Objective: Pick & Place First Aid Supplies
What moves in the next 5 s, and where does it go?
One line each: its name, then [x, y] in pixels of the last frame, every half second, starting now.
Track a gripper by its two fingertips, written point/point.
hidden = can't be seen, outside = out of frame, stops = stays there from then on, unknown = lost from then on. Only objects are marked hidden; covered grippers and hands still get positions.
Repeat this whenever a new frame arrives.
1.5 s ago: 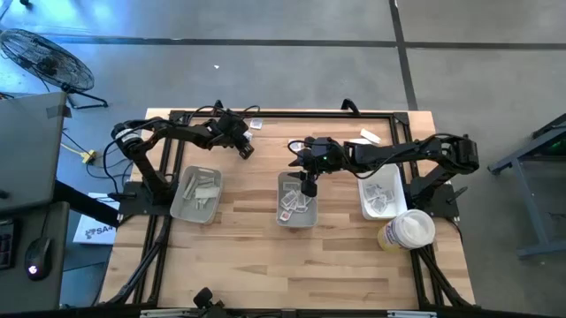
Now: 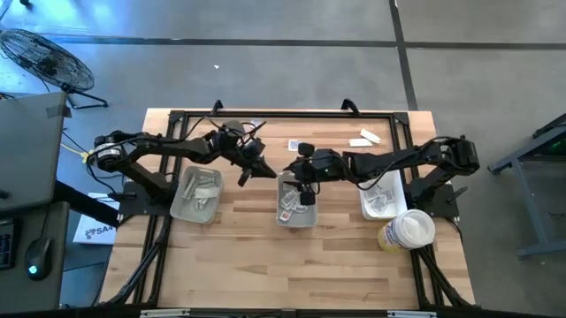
small square wipe packet: [279, 175] hidden hidden hidden hidden hidden hidden [373, 192] stops
robot's left gripper: [276, 177]/[276, 177] [279, 180]/[279, 180] [276, 174]/[274, 178] [259, 153]/[261, 160] [262, 154]/[263, 161] [262, 155]/[262, 162] stops
robot's right gripper: [283, 182]/[282, 171] [282, 180]/[282, 176] [288, 178]/[288, 178] [344, 171]/[344, 171] [385, 184]/[385, 184] [389, 192]/[390, 191] [364, 170]/[368, 166] [344, 141]/[348, 138] [347, 147]/[351, 145] [348, 146]/[352, 144] [352, 148]/[352, 148]

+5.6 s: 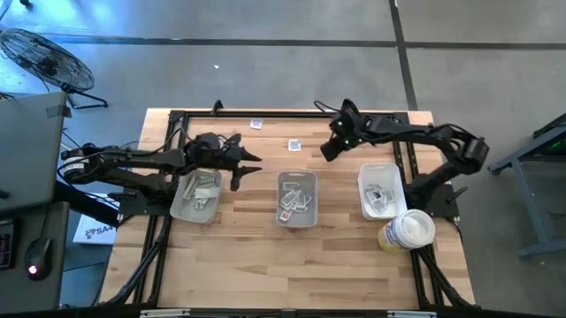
white wrapped bandage strip: hidden [297, 154] [291, 162] [287, 166] [279, 162] [254, 164] [218, 174] [207, 182] [204, 186] stops
robot's left gripper: [262, 161]/[262, 169] [269, 157]/[268, 164] [285, 153]/[282, 167] [290, 158]/[287, 170] [288, 161]/[288, 162] [258, 168]/[258, 169] [215, 178]/[215, 178] [208, 190]/[208, 190] [204, 184]/[209, 187] [206, 165]/[211, 167] [217, 148]/[222, 150]
robot's right gripper: [332, 147]/[332, 147] [297, 151]/[297, 151] [294, 162]/[294, 162] [292, 166]/[292, 166] [293, 158]/[293, 157] [293, 152]/[296, 145] [293, 153]/[295, 146] [289, 173]/[290, 165] [290, 182]/[291, 174] [307, 179]/[309, 171] [316, 164]/[319, 156]

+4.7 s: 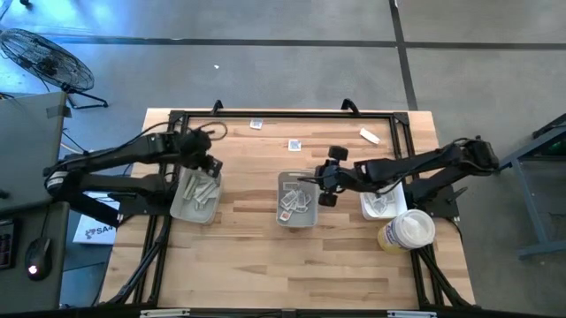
robot's left gripper: [210, 161]/[214, 164] [214, 142]/[218, 144] [230, 118]/[235, 120] [246, 120]/[250, 122] [249, 125]/[254, 126] [252, 127]/[255, 128] [251, 128]/[251, 128] [239, 132]/[239, 132] [259, 152]/[259, 152] [282, 158]/[282, 158] [286, 159]/[286, 159]
robot's right gripper: [314, 178]/[315, 170] [318, 159]/[321, 151] [318, 148]/[321, 140] [314, 155]/[317, 148] [314, 156]/[317, 148] [314, 156]/[317, 149] [313, 158]/[316, 151] [313, 158]/[316, 151] [311, 164]/[313, 156] [296, 172]/[298, 163] [291, 165]/[293, 158]

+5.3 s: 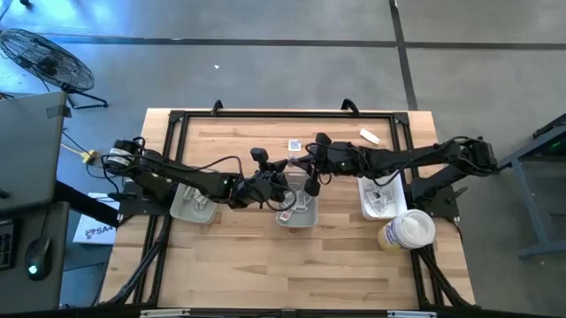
small square wipe packet: [291, 162] [301, 159] hidden hidden hidden [378, 193] stops
robot's left gripper: [287, 160]/[287, 160] [277, 154]/[279, 160] [260, 141]/[266, 150] [264, 143]/[269, 151] [264, 143]/[269, 151] [266, 146]/[270, 156] [269, 153]/[272, 162] stops
robot's right gripper: [292, 164]/[292, 163] [302, 160]/[302, 160] [360, 163]/[360, 163] [385, 186]/[385, 186] [377, 195]/[380, 191] [363, 149]/[367, 146] [358, 136]/[364, 132] [362, 140]/[368, 136] stops

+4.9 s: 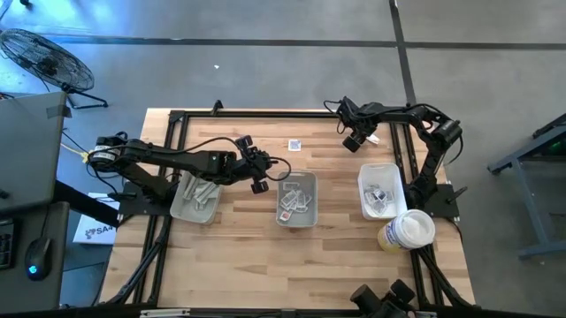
white wrapped bandage strip: [370, 136] [369, 138] hidden hidden [311, 149] [312, 149] [310, 148] [309, 145] [307, 145] [299, 157] [294, 165]
robot's left gripper: [266, 154]/[269, 163] [266, 154]/[269, 163] [262, 159]/[265, 168] [273, 159]/[275, 169] [276, 153]/[278, 163] [274, 156]/[276, 165] [274, 155]/[276, 164] [276, 153]/[279, 162] [279, 154]/[280, 163] [290, 153]/[291, 163] [296, 163]/[294, 173]
robot's right gripper: [364, 137]/[368, 132] [362, 136]/[362, 136] [352, 140]/[352, 140] [315, 145]/[315, 145] [312, 144]/[312, 143] [319, 154]/[319, 148] [318, 156]/[319, 151] [319, 151]/[319, 149] [320, 148]/[320, 147] [308, 160]/[308, 160] [302, 170]/[302, 170]

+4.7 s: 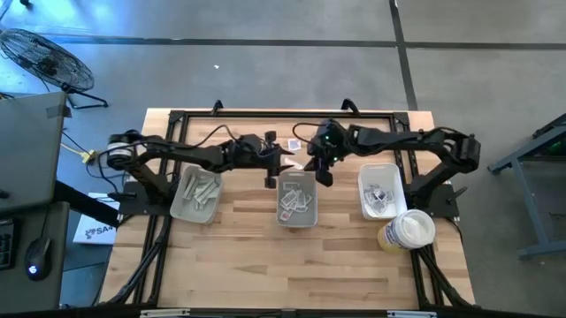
white wrapped bandage strip: [294, 164] [293, 166] [291, 168] [286, 167] hidden hidden hidden hidden [206, 202] stops
robot's left gripper: [295, 155]/[294, 165] [295, 160]/[294, 170] [292, 165]/[291, 169] [287, 167]/[287, 167] [265, 176]/[265, 176] [208, 183]/[208, 183] [208, 195]/[208, 195] [204, 190]/[208, 194] [217, 169]/[221, 174] [249, 150]/[252, 156] [258, 139]/[262, 144]
robot's right gripper: [304, 168]/[304, 168] [299, 171]/[299, 171] [297, 171]/[297, 171] [297, 166]/[296, 163] [300, 158]/[301, 152] [301, 163]/[301, 157] [302, 177]/[302, 171] [302, 177]/[302, 171] [303, 163]/[304, 157] [302, 146]/[304, 142] [300, 140]/[302, 136]

